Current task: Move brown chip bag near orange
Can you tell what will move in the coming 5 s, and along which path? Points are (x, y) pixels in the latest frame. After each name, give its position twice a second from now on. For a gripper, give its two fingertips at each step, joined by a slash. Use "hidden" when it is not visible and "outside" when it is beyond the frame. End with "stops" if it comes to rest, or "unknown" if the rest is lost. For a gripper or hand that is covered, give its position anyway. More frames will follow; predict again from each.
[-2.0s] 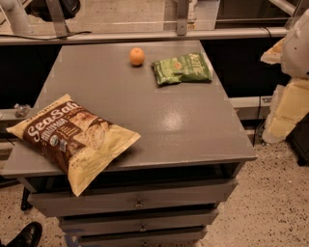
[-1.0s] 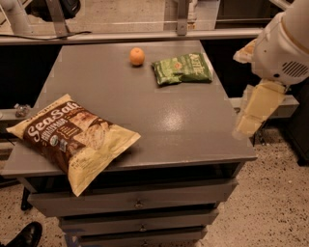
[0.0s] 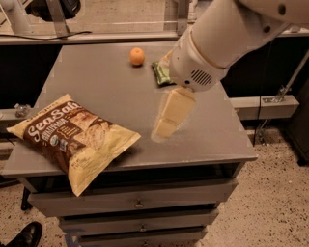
brown chip bag: (73, 138) (73, 138) (73, 138) (73, 138) (73, 138) (70, 133) (66, 128) (73, 123) (103, 106) (129, 91) (132, 89)
robot gripper: (157, 139)/(161, 65) (134, 149)/(136, 73) (118, 155)/(121, 79) (107, 158)/(111, 86) (97, 162)/(101, 92) (95, 156)/(98, 107) (94, 150)/(94, 123) (99, 130)/(100, 122) (120, 104)/(120, 97) (137, 84)/(137, 78) (141, 81)/(141, 74)

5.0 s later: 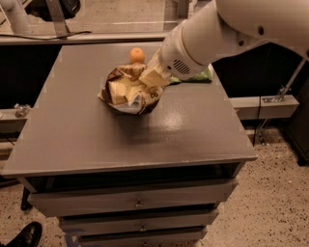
brown chip bag: (132, 89) (153, 64) (172, 35) (186, 20) (193, 14) (196, 9) (198, 3) (193, 3) (184, 6) (177, 16) (172, 23)
robot gripper: (141, 81)/(141, 74) (158, 56)/(158, 49) (176, 26)/(176, 20) (191, 9)/(191, 4) (200, 2)/(199, 0) (203, 1)/(202, 0) outside outside outside (183, 6)/(182, 1) (182, 11)/(181, 6)

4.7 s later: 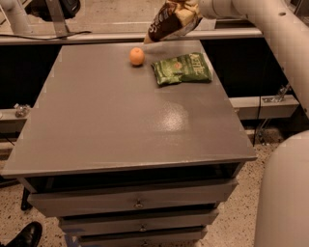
brown chip bag: (174, 19) (172, 25) (169, 30) (167, 35) (168, 39) (170, 44) (171, 48) (172, 50) stops
robot gripper: (183, 6)/(182, 1) (181, 14)/(180, 9) (179, 22)/(178, 17) (178, 31)/(177, 24) (180, 38)/(179, 30) (181, 46)/(181, 36) (182, 57)/(191, 27) (184, 65)/(203, 13) (190, 59)/(213, 5) (201, 50)/(228, 1) (220, 50)/(251, 1)

